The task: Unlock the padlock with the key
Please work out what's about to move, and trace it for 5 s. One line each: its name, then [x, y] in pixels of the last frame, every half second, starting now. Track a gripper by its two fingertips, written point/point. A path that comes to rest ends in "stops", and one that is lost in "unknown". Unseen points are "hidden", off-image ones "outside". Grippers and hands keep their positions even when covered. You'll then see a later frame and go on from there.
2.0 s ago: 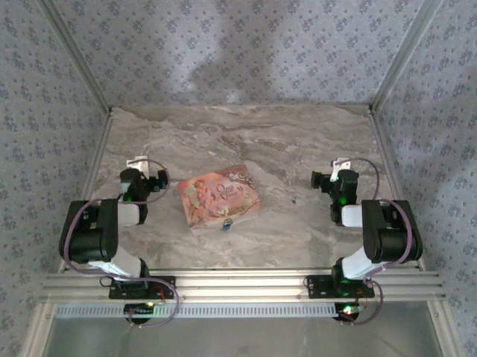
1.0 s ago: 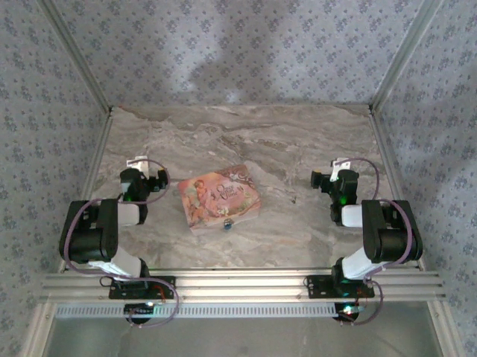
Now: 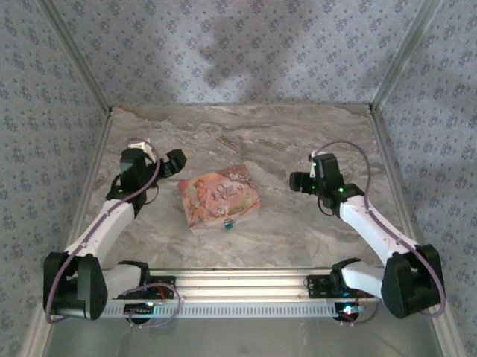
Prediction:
robot's left gripper: [163, 162]/[182, 154] [181, 160]/[199, 154] [180, 161]/[199, 154] [179, 163]/[199, 155] [179, 163]/[198, 156] [178, 163]/[198, 155] [177, 162]/[197, 155] [177, 162]/[197, 155] [176, 163]/[197, 156] [181, 157]/[199, 150] [203, 150]/[218, 146]
robot's right gripper: [295, 178]/[317, 179] [291, 196]/[305, 195] [289, 199]/[297, 197] [290, 201]/[295, 200] [290, 201]/[294, 200] [292, 200]/[293, 200] [290, 199]/[294, 198] [288, 201]/[295, 199] [291, 200]/[291, 200] [285, 182]/[286, 181] [264, 172]/[265, 172]

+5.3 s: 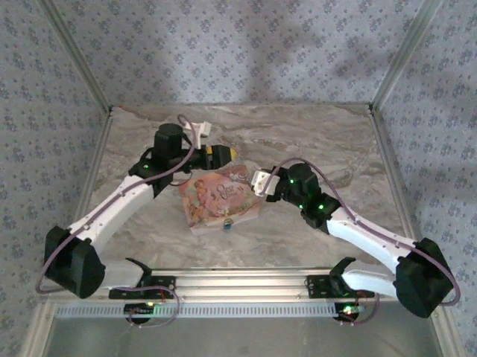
robot's left gripper: [223, 154]/[234, 153] [246, 165]/[253, 165] [252, 168]/[253, 168] [250, 165]/[250, 165] [249, 159]/[249, 159] [250, 159]/[250, 159] [250, 159]/[250, 159] [247, 157]/[251, 161] [227, 149]/[236, 147] [239, 160]/[244, 154] [245, 160]/[248, 156]
robot's right gripper: [256, 174]/[256, 173] [252, 177]/[252, 176] [251, 176]/[251, 176] [259, 176]/[265, 165] [259, 171]/[264, 160] [250, 168]/[253, 161] [250, 167]/[250, 166] [251, 169]/[251, 168] [255, 166]/[255, 166] [253, 163]/[253, 163] [252, 162]/[252, 162]

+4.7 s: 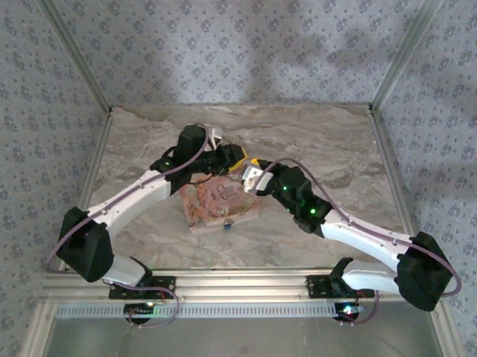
small metal key: [249, 160] [248, 159] [249, 159] [248, 166] [248, 168] [246, 172] [245, 173] [250, 171] [255, 166] [260, 170] [267, 170]
pink illustrated box: [220, 199] [220, 199] [220, 199] [220, 199] [220, 199] [220, 199] [220, 199] [220, 199] [220, 199] [231, 183] [238, 172]
small blue padlock: [227, 225] [227, 225] [227, 225] [227, 225] [227, 225] [227, 225] [227, 225] [227, 225] [227, 225] [233, 207] [237, 196]
robot's left gripper: [242, 161]/[246, 156] [247, 160]/[248, 158] [248, 155]/[248, 155] [245, 163]/[245, 163] [246, 166]/[246, 166] [246, 166]/[246, 166] [246, 167]/[246, 167] [215, 158]/[229, 162] [204, 187]/[222, 187] [214, 173]/[232, 175] [229, 150]/[244, 157]
robot's right gripper: [252, 162]/[253, 162] [251, 163]/[251, 162] [254, 169]/[263, 155] [257, 170]/[262, 158] [248, 176]/[249, 166] [246, 176]/[246, 172] [247, 175]/[247, 174] [252, 172]/[252, 172] [259, 170]/[259, 169] [263, 171]/[263, 171] [270, 174]/[270, 174]

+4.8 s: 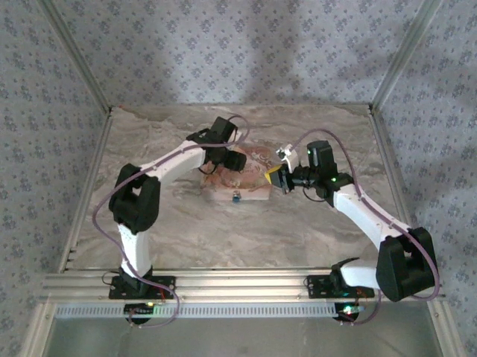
small metal key: [262, 173] [275, 167] [286, 162] [291, 164] [278, 170] [258, 170] [239, 165] [239, 159] [245, 155] stops
pink illustrated box: [237, 173] [239, 170] [241, 168] [241, 167] [237, 172] [235, 176] [234, 176] [238, 172] [242, 169] stops
small blue padlock: [236, 197] [237, 193] [238, 190] [239, 191] [230, 196] [225, 199] [225, 198] [230, 195] [236, 192] [236, 191] hidden
robot's left gripper: [225, 158]/[240, 163] [234, 144]/[249, 151] [256, 168]/[269, 176] [261, 176]/[273, 183] [248, 187]/[260, 195] [216, 180]/[236, 187] [202, 196]/[221, 199] [206, 195]/[223, 199] [218, 196]/[231, 200] [220, 185]/[233, 189] [221, 185]/[234, 189]
robot's right gripper: [267, 175]/[267, 175] [278, 170]/[279, 170] [290, 168]/[290, 168] [293, 169]/[294, 169] [285, 173]/[286, 173] [258, 170]/[258, 170] [236, 164]/[236, 164] [241, 161]/[241, 161] [248, 157]/[248, 157] stops

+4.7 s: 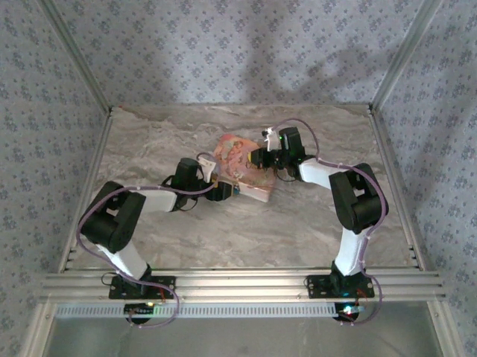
small metal key: [247, 155] [248, 154] [248, 154] [249, 154] [250, 153] [250, 153] [252, 165] [254, 180] [256, 194] stops
robot's left gripper: [219, 184]/[232, 188] [226, 187]/[238, 192] [230, 188]/[241, 193] [233, 189]/[243, 194] [234, 188]/[242, 191] [236, 188]/[241, 190] [238, 189]/[242, 191] [242, 192]/[245, 192] [245, 190]/[249, 189] stops
robot's right gripper: [250, 156]/[250, 156] [250, 156]/[250, 156] [251, 156]/[251, 156] [251, 156]/[251, 156] [252, 155]/[252, 155] [252, 155]/[253, 155] [255, 158]/[255, 158] [262, 167]/[262, 166] [261, 197]/[261, 197] [258, 202]/[258, 202] [257, 196]/[258, 196]

